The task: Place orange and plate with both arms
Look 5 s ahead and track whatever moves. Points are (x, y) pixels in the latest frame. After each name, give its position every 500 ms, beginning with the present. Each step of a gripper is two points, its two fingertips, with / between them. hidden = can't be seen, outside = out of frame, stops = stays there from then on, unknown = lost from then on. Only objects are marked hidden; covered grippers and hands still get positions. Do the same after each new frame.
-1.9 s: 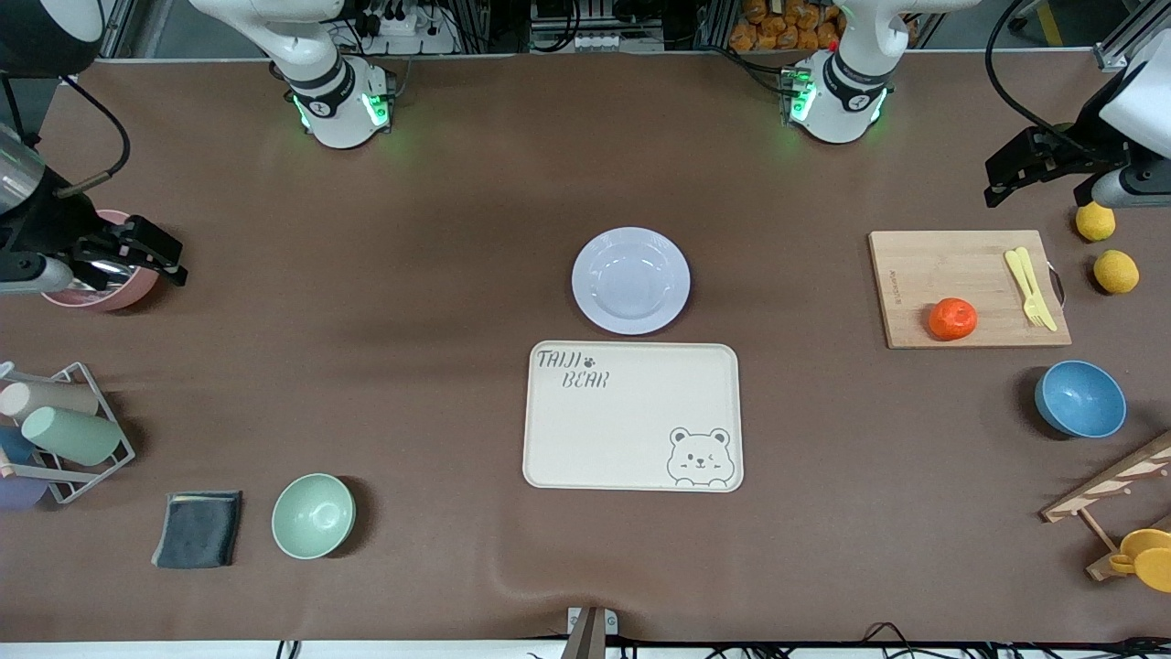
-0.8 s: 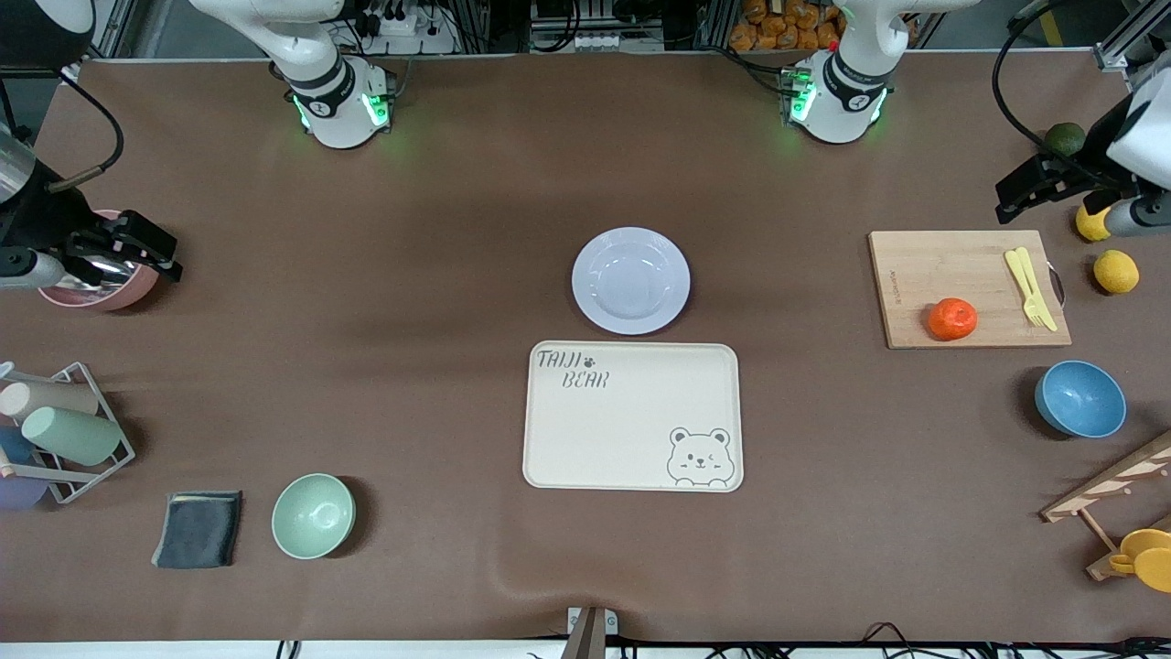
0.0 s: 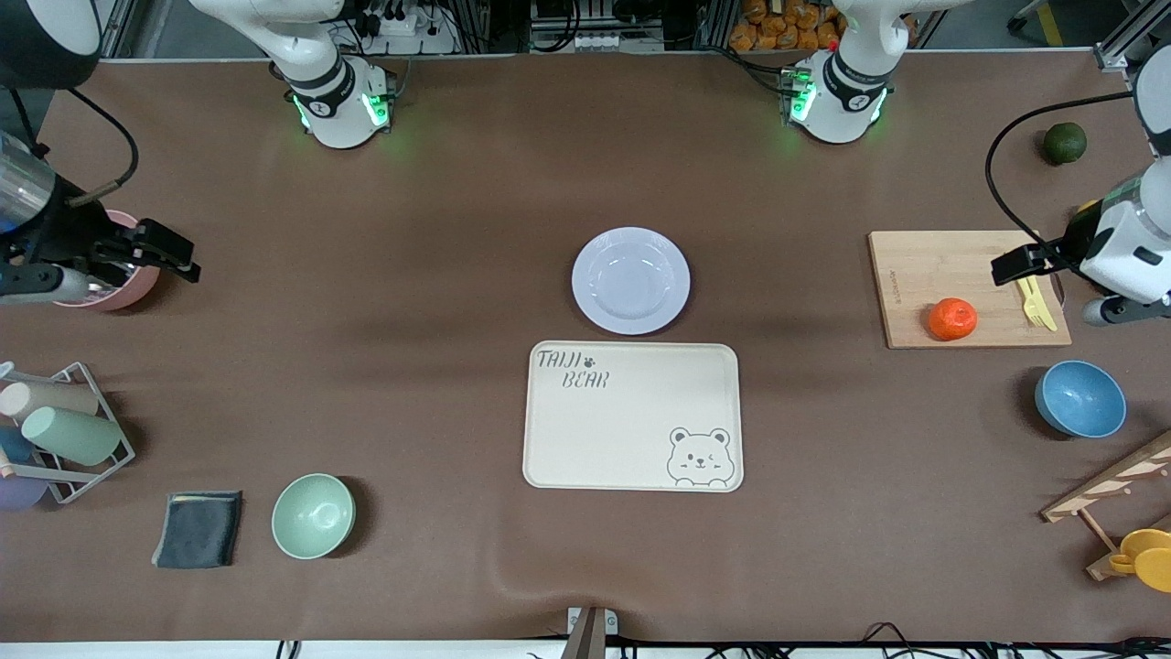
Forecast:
orange: (951, 318) (951, 318) (951, 318) (951, 318) (951, 318) (951, 318) (951, 318) (951, 318) (951, 331) (905, 344) (778, 322)
robot's left gripper: (999, 278)/(1068, 265) (982, 302)/(1044, 289) (986, 312)/(1045, 298) (966, 324)/(1022, 311) (949, 335)/(999, 322) (934, 325)/(979, 311) (936, 326)/(982, 313) (929, 330)/(971, 317) (937, 339)/(971, 328) (892, 355)/(930, 348) (757, 333)/(794, 322)
robot's right gripper: (127, 280)/(195, 276) (183, 290)/(241, 288) (245, 300)/(292, 299) (299, 302)/(337, 303) (332, 304)/(362, 309) (356, 311)/(378, 317) (384, 316)/(404, 323) (396, 315)/(417, 322) (396, 315)/(417, 322) (407, 320)/(429, 326) (422, 319)/(445, 321)

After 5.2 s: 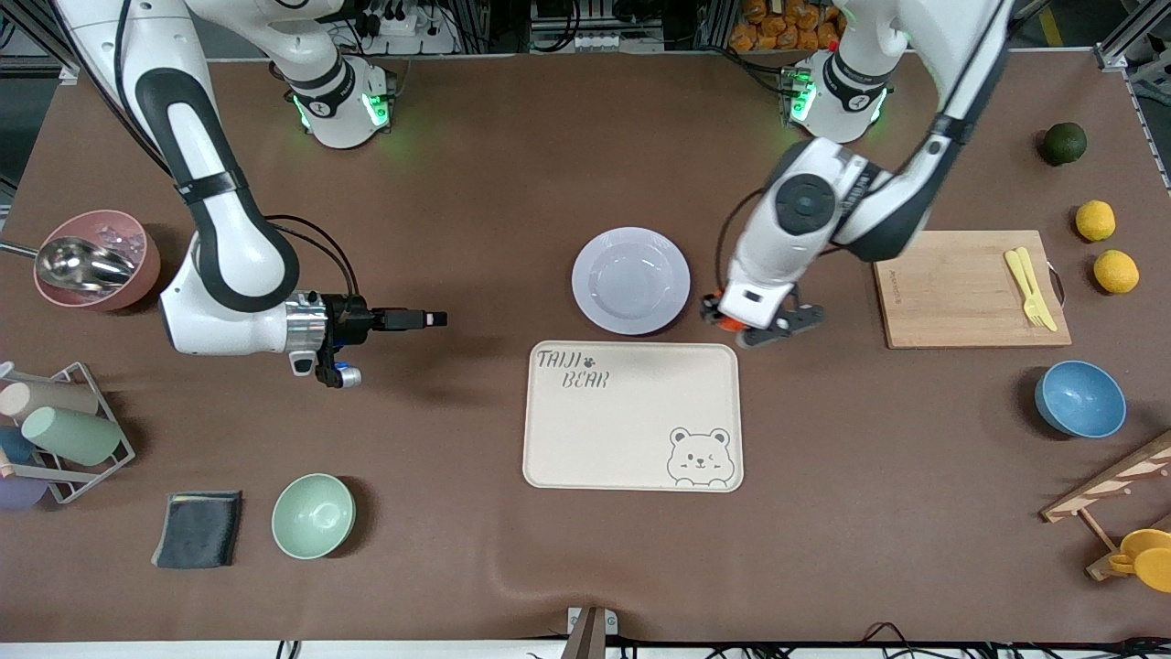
orange: (734, 313) hidden hidden hidden (633, 278) (633, 278) (633, 278) (633, 278) (633, 278) (637, 278) (651, 297)
robot's left gripper: (712, 319)/(748, 306) (623, 290)/(657, 275) (618, 281)/(650, 268) (612, 283)/(654, 263) (640, 310)/(685, 286) (714, 360)/(765, 336) (791, 336)/(853, 318) (889, 304)/(961, 297) (985, 225)/(1067, 230) (967, 203)/(1047, 212) (968, 203)/(1048, 213)
robot's right gripper: (423, 317)/(446, 318) (442, 317)/(461, 316) (470, 316)/(492, 316) (492, 306)/(511, 305) (529, 297)/(546, 294) (556, 285)/(569, 282) (561, 284)/(574, 281) (572, 280)/(584, 276) (579, 276)/(590, 272) (586, 274)/(590, 272) (593, 275)/(594, 275)

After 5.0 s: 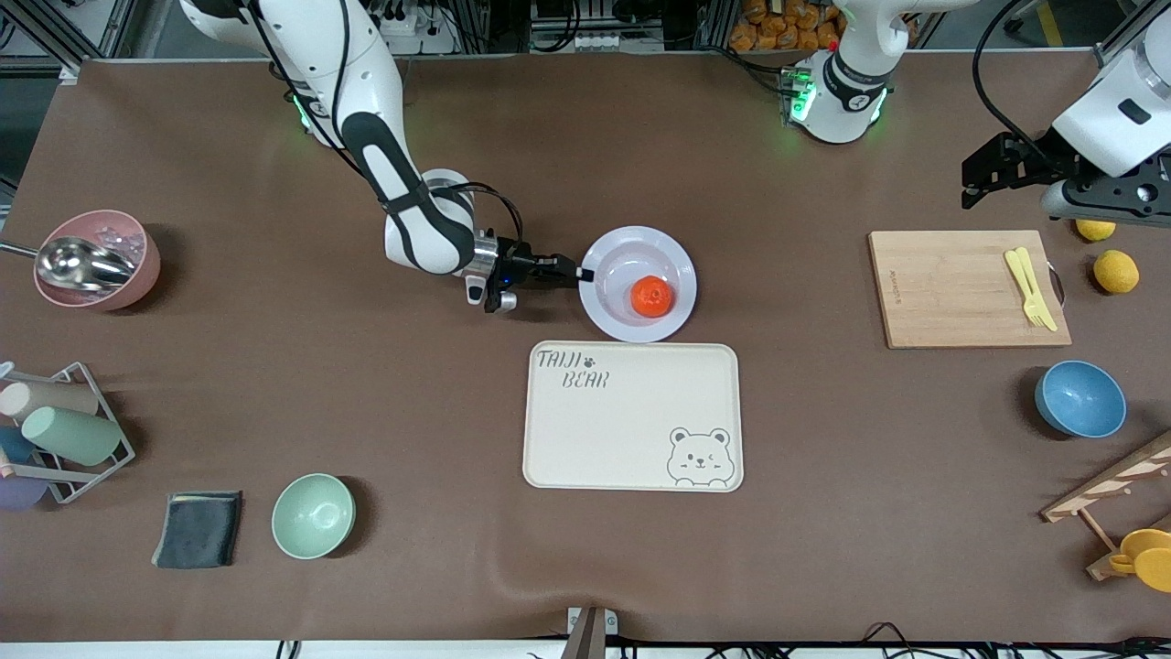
orange: (651, 297) (662, 300) (664, 333) (663, 375) (657, 404) (654, 415) stops
pale lavender plate: (639, 284) (651, 285) (653, 318) (653, 360) (648, 390) (645, 400) stops
robot's right gripper: (593, 275)/(594, 275) (606, 274)/(606, 274) (609, 299)/(609, 299) (605, 342)/(606, 342) (606, 370)/(607, 370) (601, 380)/(601, 380) (591, 390)/(598, 390) (587, 394)/(595, 396) (577, 391)/(593, 396) (551, 391)/(577, 400) (462, 398)/(498, 411)

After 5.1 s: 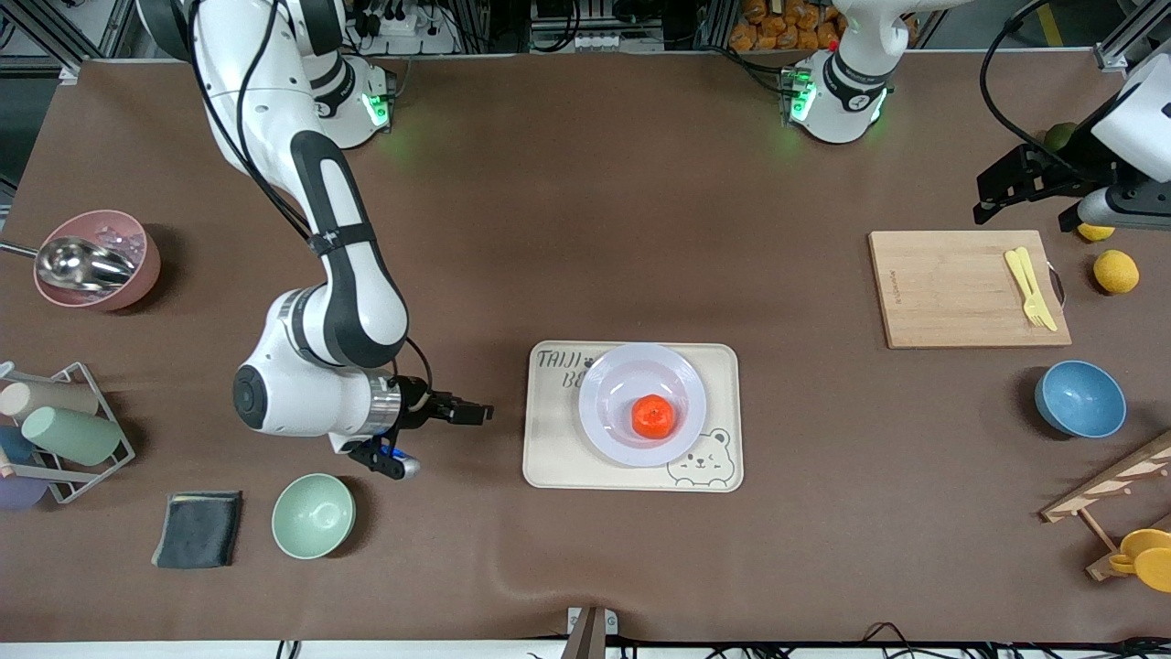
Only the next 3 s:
robot's right gripper: (449, 399)/(488, 412) (381, 412)/(423, 423) (268, 423)/(314, 431) (163, 413)/(219, 410) (127, 364)/(191, 355) (105, 307)/(173, 297) (93, 293)/(164, 284)

